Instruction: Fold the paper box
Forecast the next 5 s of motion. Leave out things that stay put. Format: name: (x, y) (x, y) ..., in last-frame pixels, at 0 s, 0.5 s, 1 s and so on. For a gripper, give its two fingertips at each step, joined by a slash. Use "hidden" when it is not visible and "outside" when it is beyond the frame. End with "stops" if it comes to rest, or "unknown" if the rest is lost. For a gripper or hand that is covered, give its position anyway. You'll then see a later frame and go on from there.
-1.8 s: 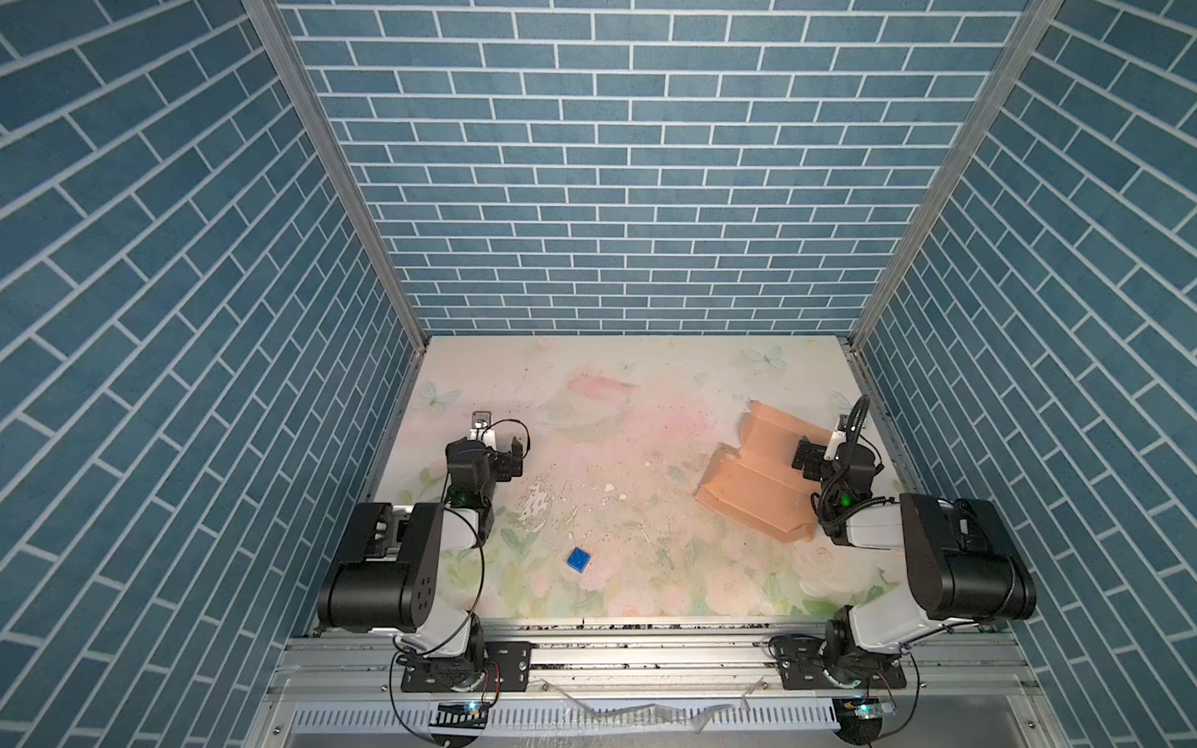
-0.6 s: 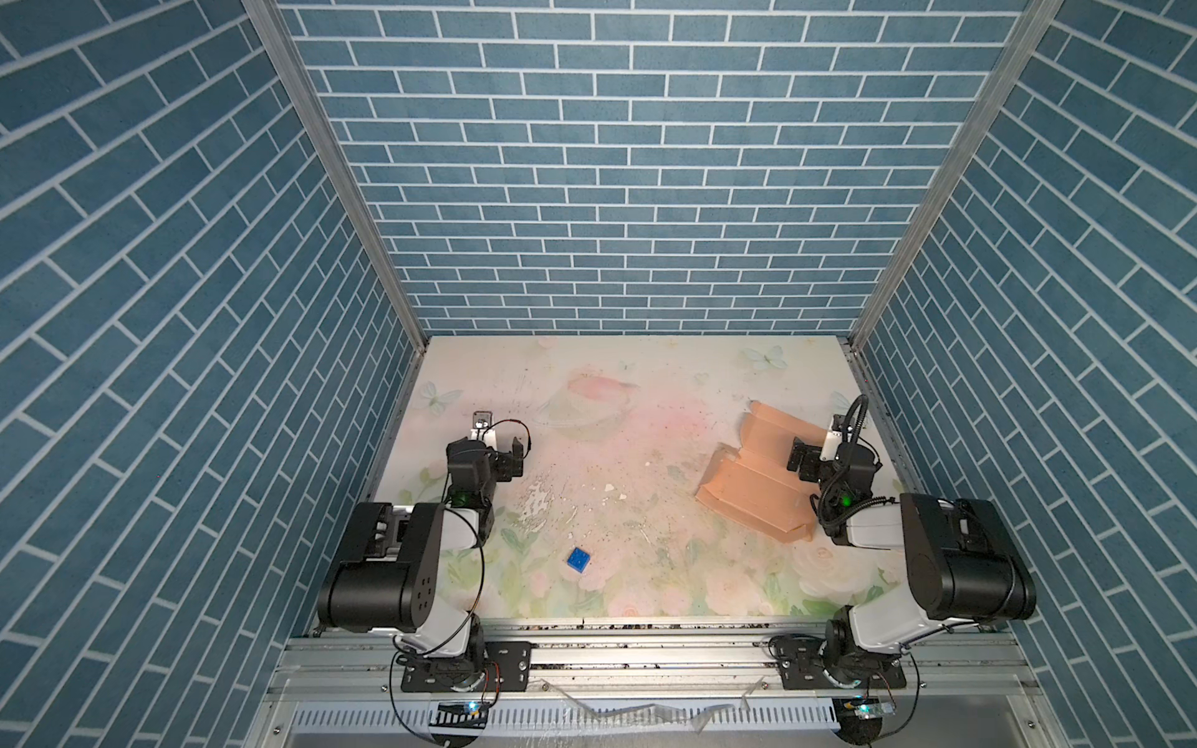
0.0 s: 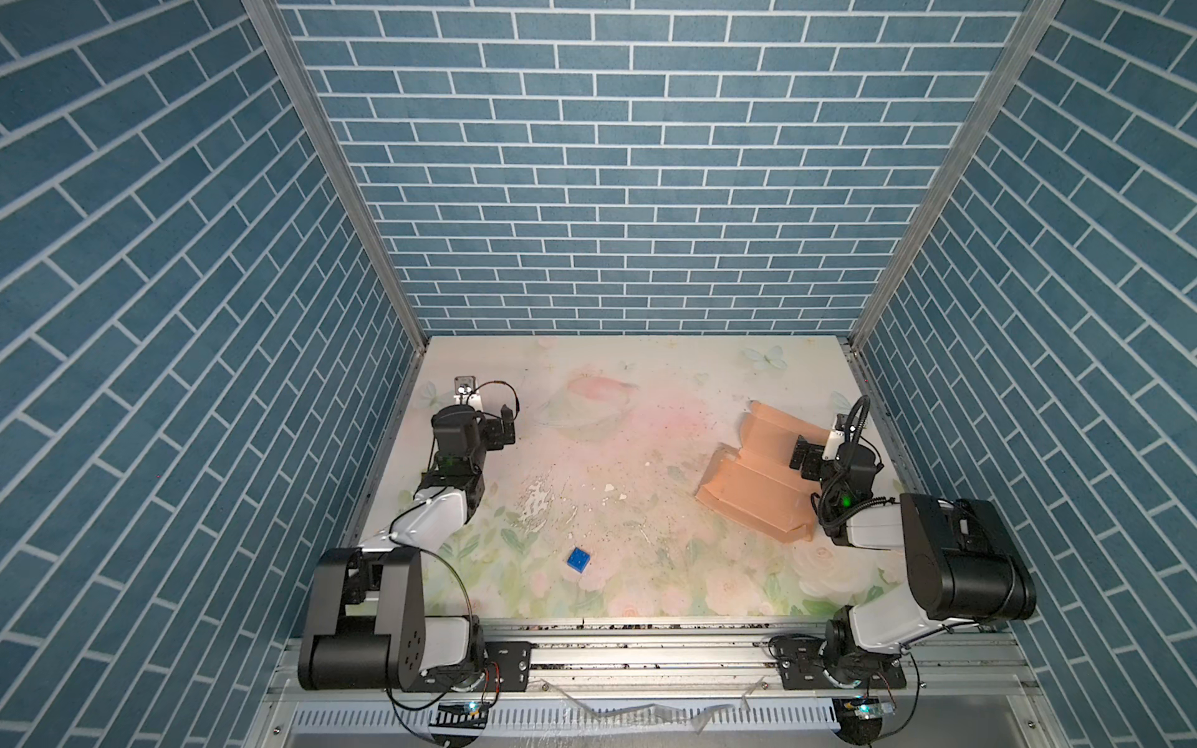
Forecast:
orange paper box blank: (771, 473) (771, 473) (771, 473) (771, 473) (771, 473) (771, 473) (771, 473) (771, 473) (702, 447) (671, 442) (655, 443)
robot's left gripper: (458, 412)/(505, 409) (470, 403)/(517, 400) (499, 391)/(543, 388) (496, 389)/(537, 383) (525, 392)/(566, 391) (562, 406)/(603, 413) (574, 414)/(615, 425) (574, 415)/(615, 428) (565, 413)/(609, 425) (491, 402)/(538, 395) (501, 409)/(546, 402)
robot's right gripper: (801, 438)/(846, 447) (801, 438)/(845, 446) (802, 442)/(847, 451) (805, 440)/(850, 449) (815, 433)/(863, 444) (803, 411)/(846, 419) (748, 448)/(777, 457) (711, 461)/(733, 472) (665, 455)/(665, 455) (608, 462)/(616, 463) (663, 438)/(684, 438)

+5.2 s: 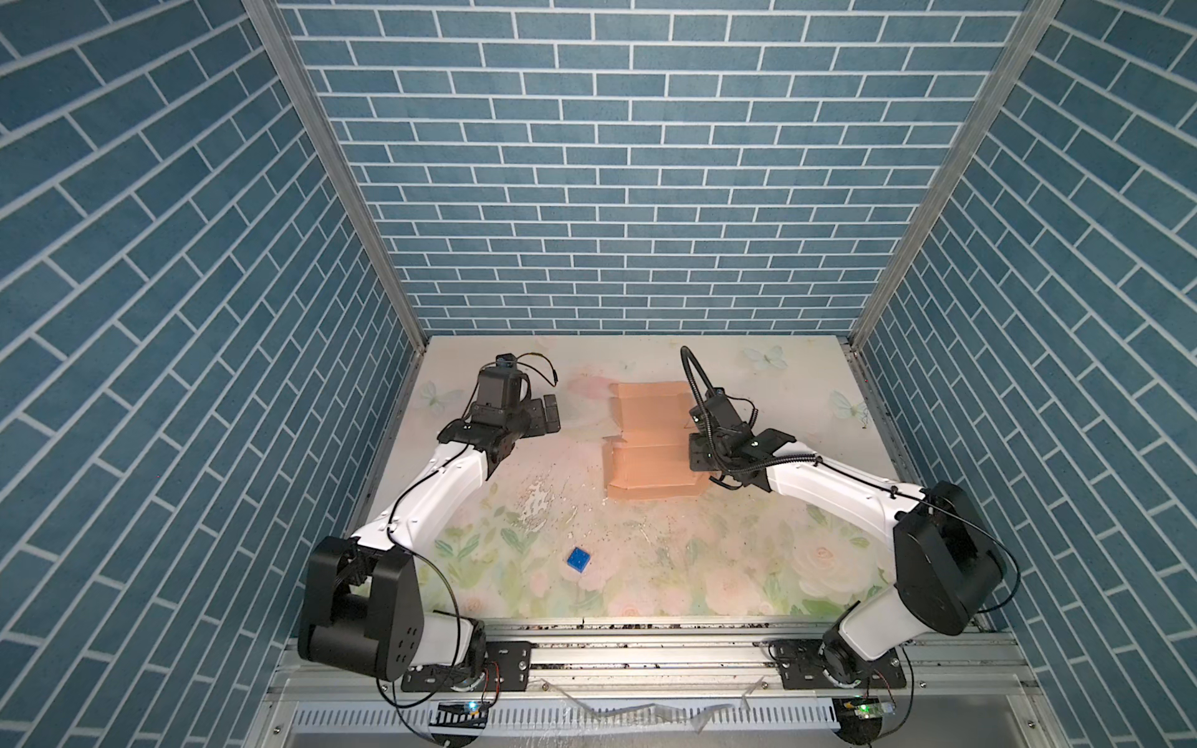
orange paper box blank: (655, 443) (655, 443) (660, 441) (684, 420) (688, 415) (691, 417) (698, 419) (701, 419) (701, 419) (689, 423) (669, 430)
robot's left gripper: (511, 412)/(555, 407) (523, 414)/(567, 410) (525, 414)/(568, 411) (557, 422)/(598, 419) (582, 440)/(613, 422) (616, 470)/(631, 440) (656, 472)/(662, 446) (664, 466)/(665, 449) (665, 457)/(665, 451) (658, 450)/(658, 449) (623, 427)/(625, 424)
robot's right gripper: (691, 448)/(713, 447) (703, 461)/(720, 458) (716, 458)/(716, 458) (729, 439)/(729, 440) (713, 431)/(713, 431) (718, 438)/(718, 438) (721, 439)/(721, 439) (721, 439)/(721, 439) (722, 442)/(722, 442) (720, 445)/(726, 453) (729, 445)/(748, 454)

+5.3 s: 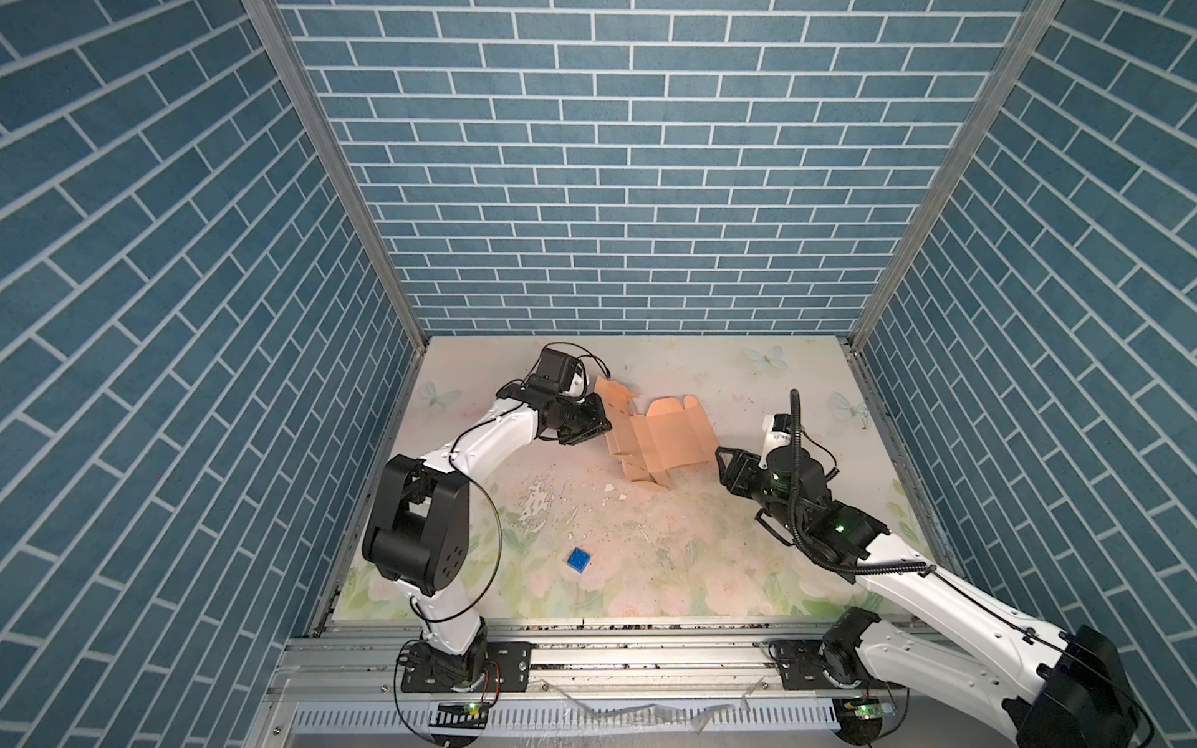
orange paper box blank: (656, 434) (650, 441) (644, 449) (647, 460) (665, 472) (666, 472) (666, 471) (666, 471) (662, 469) (667, 470) (676, 474)
robot's left gripper: (609, 428)/(612, 426) (578, 445)/(581, 445) (572, 426)/(574, 426) (607, 417)/(609, 419) (641, 421)/(642, 423) (630, 421)/(637, 428) (574, 412)/(606, 417) (546, 404)/(581, 399) (542, 410)/(576, 404) (540, 410)/(574, 406) (566, 414)/(599, 419)
robot's right gripper: (718, 451)/(739, 457) (711, 457)/(731, 461) (707, 458)/(728, 461) (735, 449)/(755, 455) (746, 447)/(768, 453) (721, 442)/(742, 441) (681, 405)/(699, 397) (662, 422)/(678, 410) (666, 418)/(674, 411) (684, 421)/(684, 421) (709, 424)/(710, 424)

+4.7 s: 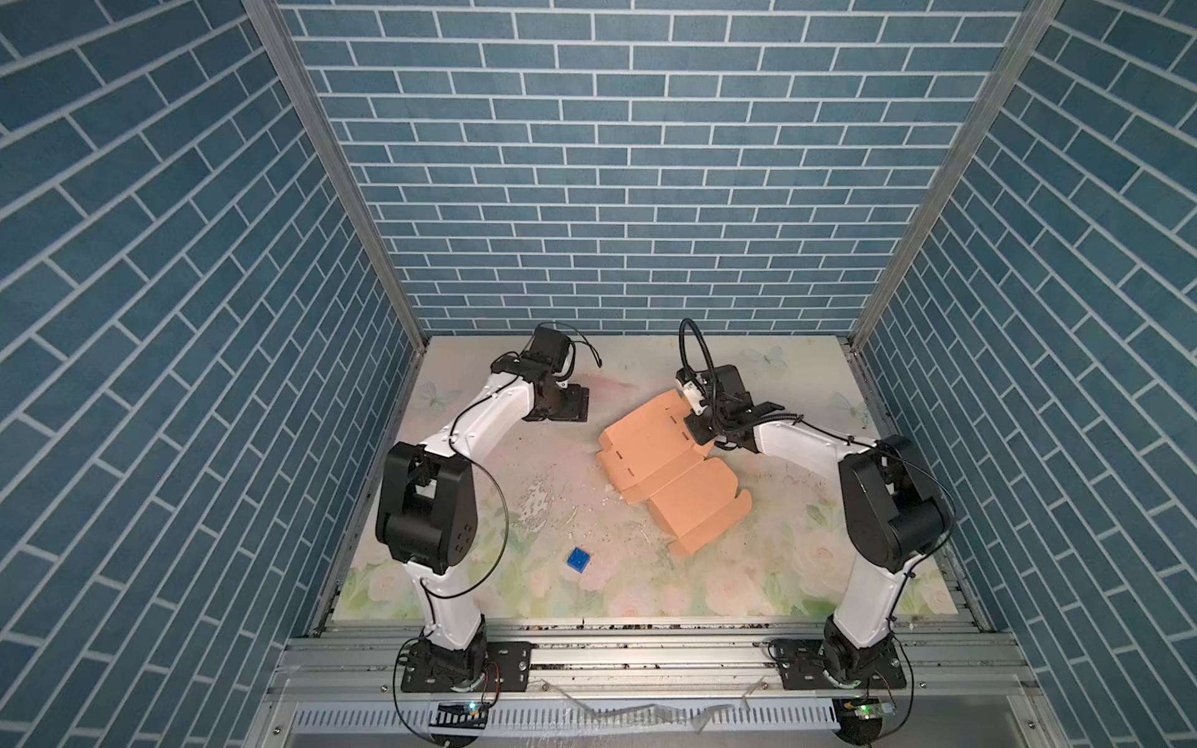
orange paper box blank: (673, 473) (679, 475) (655, 443) (648, 461) (645, 467) (645, 469) (646, 469) (647, 469) (645, 467) (648, 467) (654, 464)
robot's left gripper: (551, 411)/(585, 412) (567, 414)/(601, 420) (572, 402)/(605, 414) (591, 382)/(619, 403) (604, 408)/(617, 422) (609, 410)/(616, 419) stops

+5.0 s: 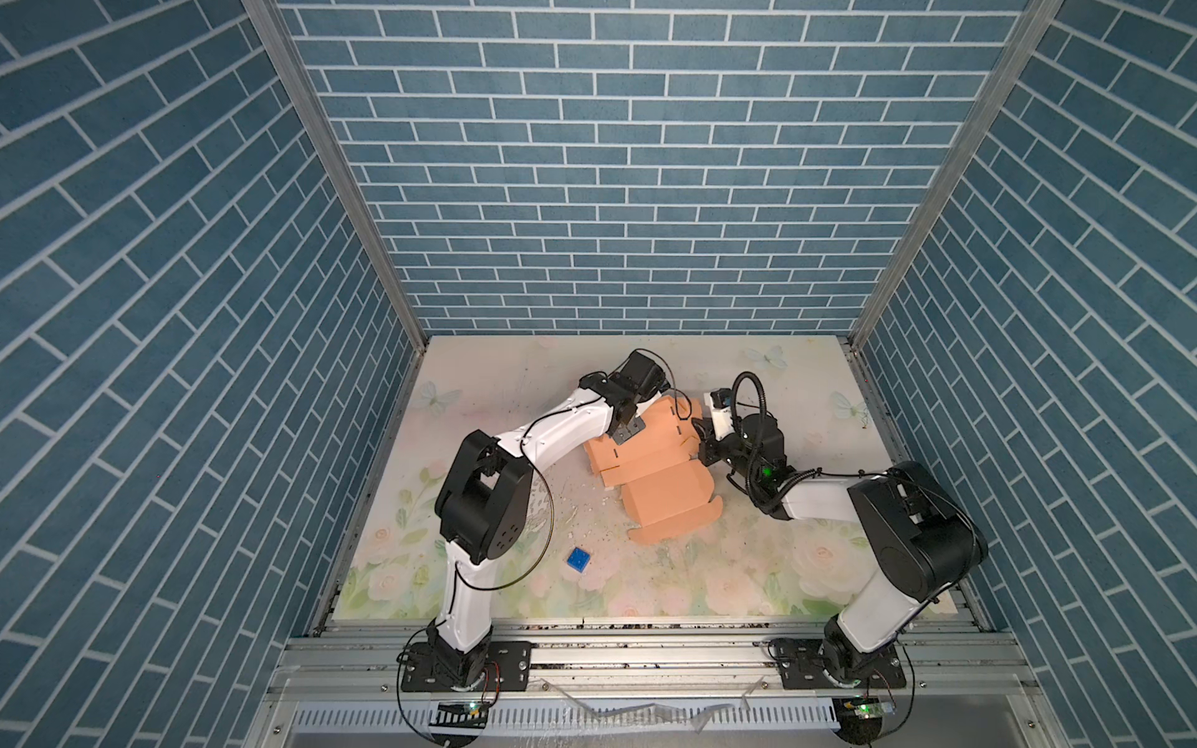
orange paper box blank: (656, 466) (625, 434) stops
robot's left gripper: (615, 415)/(617, 419) (598, 389)/(601, 394) (561, 389)/(573, 400) (542, 394)/(562, 401) (550, 413)/(567, 417) (556, 413)/(566, 415) (557, 417)/(566, 419) (568, 415)/(569, 415) (569, 412)/(569, 412) (575, 399)/(575, 400) (577, 410)/(577, 410)
robot's right gripper: (693, 420)/(694, 420) (689, 413)/(700, 408) (688, 377)/(698, 372) (672, 405)/(680, 400) (665, 408)/(672, 402) (661, 410)/(669, 404) (661, 411)/(668, 404) (661, 410)/(668, 404) (664, 409)/(671, 403) (672, 407)/(680, 401) (672, 402)/(681, 396)

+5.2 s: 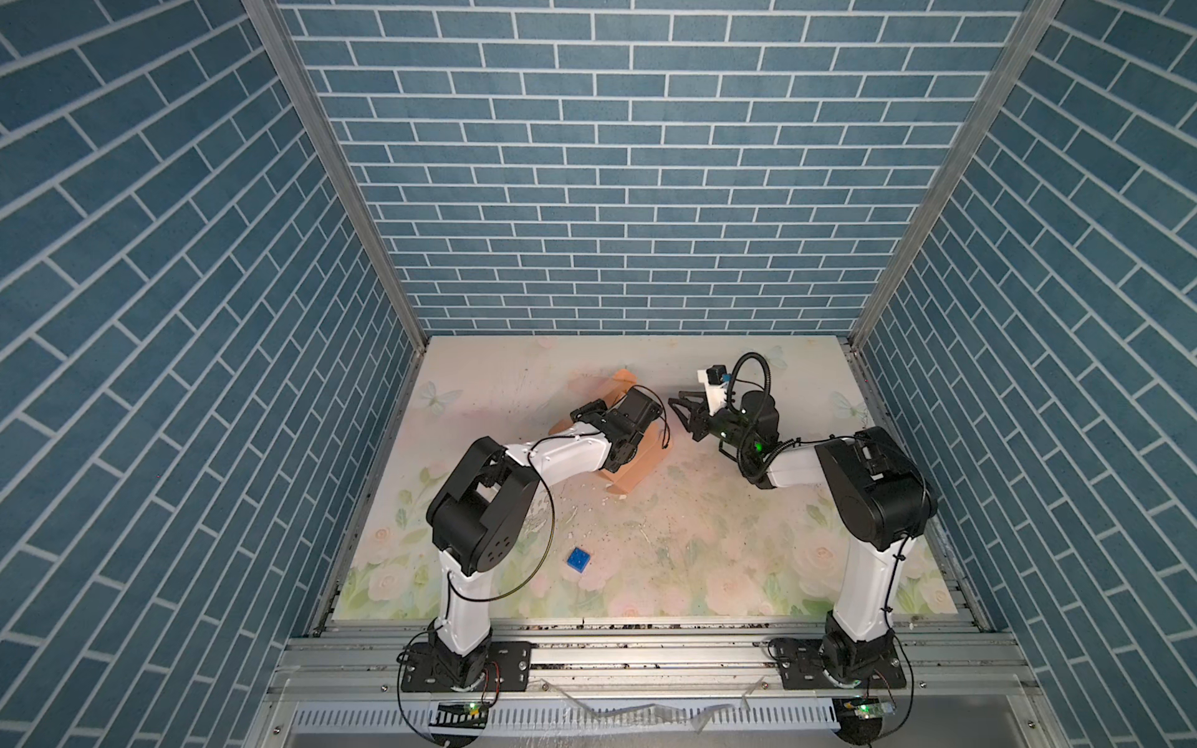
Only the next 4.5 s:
robot's right gripper: (669, 401)/(677, 395) (657, 397)/(666, 391) (648, 385)/(657, 380) (636, 379)/(647, 374) (627, 393)/(637, 388) (647, 392)/(656, 391) (660, 374)/(666, 380) (650, 385)/(653, 393) (645, 395)/(647, 405) (639, 398)/(641, 409)

